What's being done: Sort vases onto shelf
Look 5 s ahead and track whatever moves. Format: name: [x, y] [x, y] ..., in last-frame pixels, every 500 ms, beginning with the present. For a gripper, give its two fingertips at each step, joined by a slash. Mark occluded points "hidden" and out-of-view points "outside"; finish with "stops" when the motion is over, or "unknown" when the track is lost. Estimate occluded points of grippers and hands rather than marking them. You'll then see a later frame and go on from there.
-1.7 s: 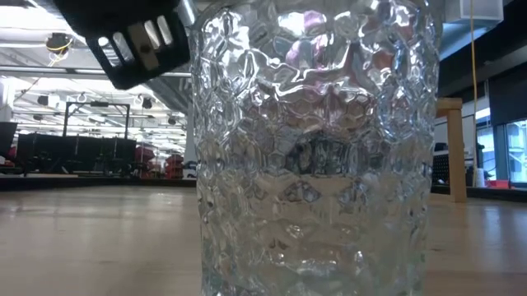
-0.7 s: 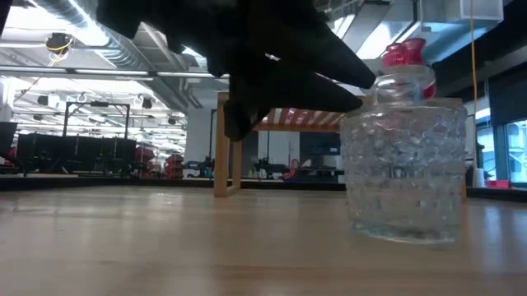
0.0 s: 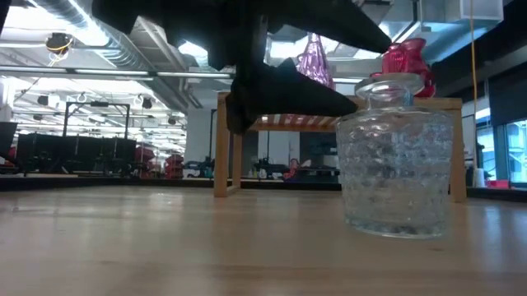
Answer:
squat clear textured glass vase: [394, 157] [393, 157] [392, 157] [394, 155] [395, 153] [397, 156] [399, 159] [402, 158] [409, 147] [411, 85] [367, 4]
robot's left gripper: [346, 108]/[373, 49] [355, 85]/[385, 42] [355, 88]/[386, 42] [324, 116]/[351, 57] [333, 125]/[358, 85] [345, 116]/[371, 77] [347, 118]/[372, 82] [347, 117]/[372, 82] [349, 115]/[374, 73] [317, 121]/[337, 62] [222, 84]/[224, 65]
robot's right gripper: outside outside outside outside/[417, 3] [465, 28]/[421, 64] outside [463, 45]/[398, 46] [429, 104]/[408, 102] [419, 102]/[416, 102] [406, 24]/[406, 24] outside

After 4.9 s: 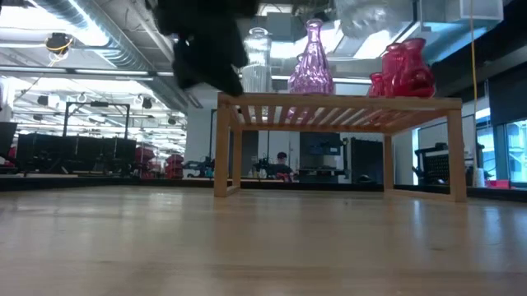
squat clear textured glass vase: [372, 2] [347, 15] [334, 24] [337, 27] [340, 29] [336, 63] [338, 83] [339, 93] [339, 98] stops
tall purple glass vase: [314, 62] [310, 73] [306, 80] [302, 79] [298, 78] stops
small pink glass vase: [302, 79] [293, 83] [288, 87] [286, 91] [284, 95] stops
robot's left gripper: [234, 91]/[237, 66] [213, 68]/[212, 57] [195, 80]/[195, 71] [202, 75]/[204, 65] [202, 72]/[204, 62] [204, 72]/[207, 63] [204, 72]/[206, 63] [202, 71]/[204, 61] [201, 70]/[203, 60] stops
robot's right gripper: outside outside outside outside outside [338, 40]/[338, 40] [336, 63]/[336, 63] [340, 71]/[340, 71] [339, 79]/[339, 79] [341, 80]/[341, 79] [343, 70]/[343, 69]

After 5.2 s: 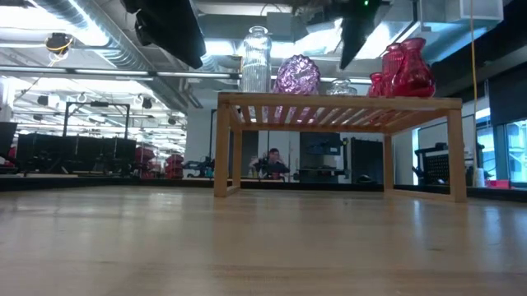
robot's left gripper: [199, 67]/[202, 56] outside outside [240, 47]/[242, 36] [246, 99]/[247, 88] [248, 104]/[249, 94] [262, 118]/[264, 107] [268, 129]/[270, 118] [268, 121]/[269, 109] [267, 118]/[268, 107] [267, 112]/[267, 109]
robot's right gripper: [342, 59]/[342, 59] outside outside outside outside [286, 5]/[288, 7] [289, 8]/[291, 10] [292, 11]/[294, 13] stops

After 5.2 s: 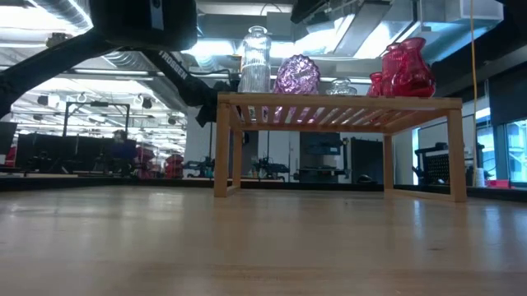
robot's left gripper: [267, 110]/[267, 110] [267, 108]/[267, 108] [265, 98]/[265, 98] [270, 87]/[270, 86] [269, 88]/[269, 88] [268, 106]/[268, 106] [278, 116]/[278, 116] [284, 119]/[284, 119] [283, 114]/[283, 114] stops

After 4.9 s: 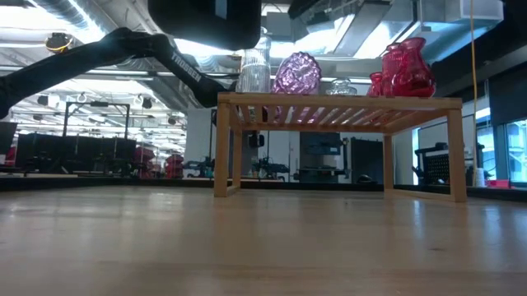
tall purple glass vase: [297, 76] [297, 76] [297, 75] [298, 75] [300, 76] [306, 77] [312, 78] [318, 63] [325, 37] [331, 12] [330, 29]
robot's right gripper: [291, 6]/[292, 9] [290, 16]/[298, 23] [281, 16]/[302, 32] [284, 52]/[304, 66] [284, 64]/[304, 78] [293, 79]/[311, 90] [313, 89]/[327, 95] [313, 78]/[326, 86] [320, 43]/[334, 52] [299, 17]/[323, 23] [306, 52]/[334, 56]

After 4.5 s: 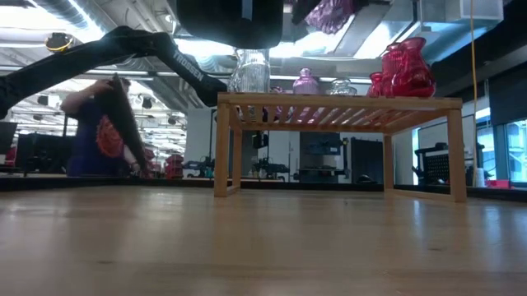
tall purple glass vase: [331, 12] [330, 29] [330, 47] [330, 61] [332, 61] [332, 61] [331, 60] [333, 61] [336, 60] stops
robot's right gripper: [299, 17]/[323, 23] [306, 52]/[334, 56] [314, 75]/[340, 73] [305, 89]/[333, 89] [302, 93]/[333, 90] [300, 70]/[326, 61] [302, 65]/[329, 57] [315, 37]/[342, 30] outside outside [286, 28]/[288, 29]

